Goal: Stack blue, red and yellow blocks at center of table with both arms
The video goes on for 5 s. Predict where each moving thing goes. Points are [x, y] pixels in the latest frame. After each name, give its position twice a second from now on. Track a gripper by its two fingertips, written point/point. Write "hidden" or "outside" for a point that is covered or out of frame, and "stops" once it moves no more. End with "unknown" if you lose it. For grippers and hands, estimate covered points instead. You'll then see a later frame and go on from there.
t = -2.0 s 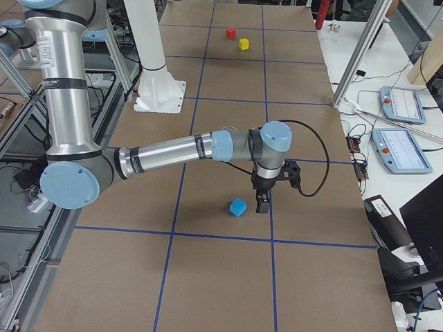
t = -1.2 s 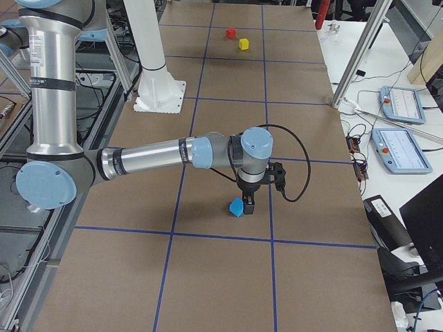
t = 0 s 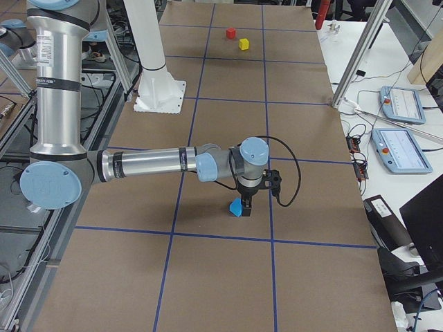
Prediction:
blue block: [238, 207] [238, 207] [238, 207] [238, 207] [238, 207] [238, 208] [245, 195] [253, 178] [261, 159] [261, 111] [254, 98]
robot's right gripper: [244, 192]/[244, 213] [247, 191]/[241, 209] [251, 194]/[242, 211] [250, 198]/[241, 214] [247, 200]/[238, 217] [245, 198]/[236, 214] [241, 199]/[232, 214] [241, 197]/[236, 207] [263, 150]/[258, 158] [260, 107]/[258, 114] [253, 86]/[251, 93]

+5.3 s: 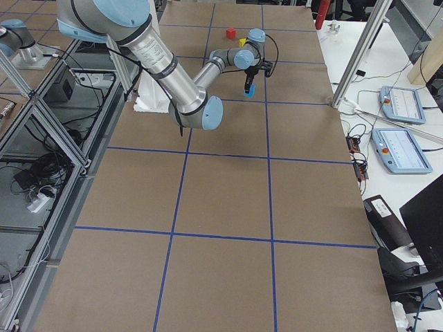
blue block: [249, 91] [246, 94] [243, 97] stops
robot's left gripper: outside/[243, 3] outside/[243, 2] outside/[243, 2] outside/[243, 2] outside/[243, 3] [241, 6]/[241, 12] [239, 16]/[241, 22] [233, 21]/[237, 27] [230, 23]/[235, 29] [228, 26]/[233, 32] [227, 27]/[232, 33]
robot's right gripper: [249, 87]/[246, 93] [244, 92]/[242, 97] [243, 93]/[241, 99] [242, 93]/[240, 99] [241, 93]/[240, 99] [244, 86]/[242, 97] [244, 96]/[242, 108] [244, 99]/[242, 111] stops

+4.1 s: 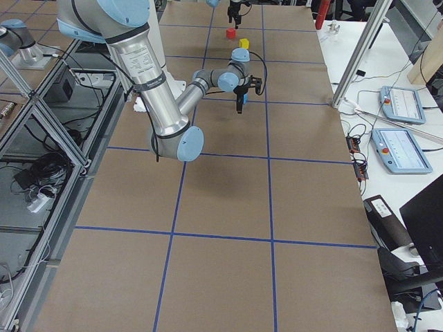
red block: [230, 33] [230, 33] [230, 33] [230, 33] [238, 45] [245, 57] [253, 68] [250, 82] [246, 87] [244, 88] [242, 89]
robot's left gripper: [229, 24]/[235, 29] [228, 26]/[233, 32] [227, 28]/[232, 34] [227, 30]/[231, 35] [228, 32]/[230, 34] [241, 37]/[242, 39] [250, 65]/[250, 69] [248, 81]/[247, 86] [244, 86]/[243, 91] [242, 85]/[241, 91] [240, 87]/[238, 93]
robot's right gripper: [241, 101]/[240, 113] [241, 101]/[239, 113] [241, 101]/[240, 112] [242, 101]/[240, 113] [244, 104]/[242, 116] [251, 116]/[249, 129] [258, 134]/[257, 148] [259, 140]/[258, 155] stops

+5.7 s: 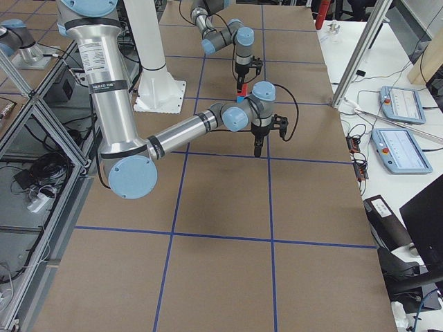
yellow block: hidden hidden hidden hidden hidden [244, 44] [244, 44] [244, 44] [245, 48] [246, 55] [247, 62]
robot's left gripper: [240, 87]/[238, 92] [240, 87]/[238, 92] [240, 85]/[238, 93] [242, 79]/[239, 88] [243, 47]/[240, 55] [245, 29]/[243, 37] [244, 36]/[247, 43] [244, 38]/[248, 45] [244, 42]/[247, 47] [244, 45]/[248, 48] [249, 54]/[252, 57]

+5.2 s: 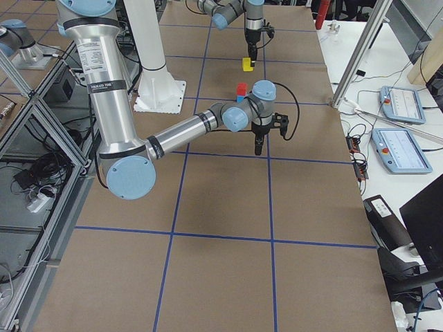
yellow block: [248, 64] [246, 71] [244, 77] [242, 82] stops
robot's left gripper: [250, 62]/[251, 66] [250, 76]/[251, 81] [249, 77]/[249, 83] [244, 80]/[245, 86] [244, 80]/[244, 85] [245, 79]/[245, 85] [246, 79]/[245, 85] [246, 79]/[246, 85] [246, 75]/[246, 84] [242, 56]/[241, 65] [247, 31]/[243, 38]
robot's right gripper: [260, 138]/[258, 154] [259, 139]/[257, 155] [259, 139]/[257, 155] [259, 140]/[257, 155] [259, 140]/[257, 155] [259, 139]/[257, 155] [259, 139]/[257, 155] [259, 138]/[257, 154] [259, 138]/[257, 154] [261, 142]/[259, 159] [266, 161]/[265, 181]

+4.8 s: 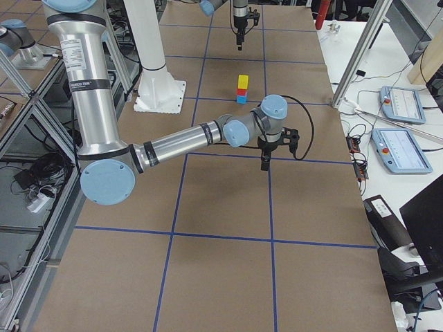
robot's left gripper: [242, 43]/[239, 51] [252, 15]/[248, 21] [253, 2]/[250, 8] [249, 4]/[247, 9] [248, 2]/[247, 7] outside/[247, 4] stops
robot's right gripper: [265, 151]/[263, 169] [264, 176]/[264, 198] [271, 175]/[271, 197] [273, 174]/[273, 196] [272, 174]/[272, 196] [271, 177]/[270, 199] [263, 180]/[262, 203] [262, 183]/[262, 205] stops

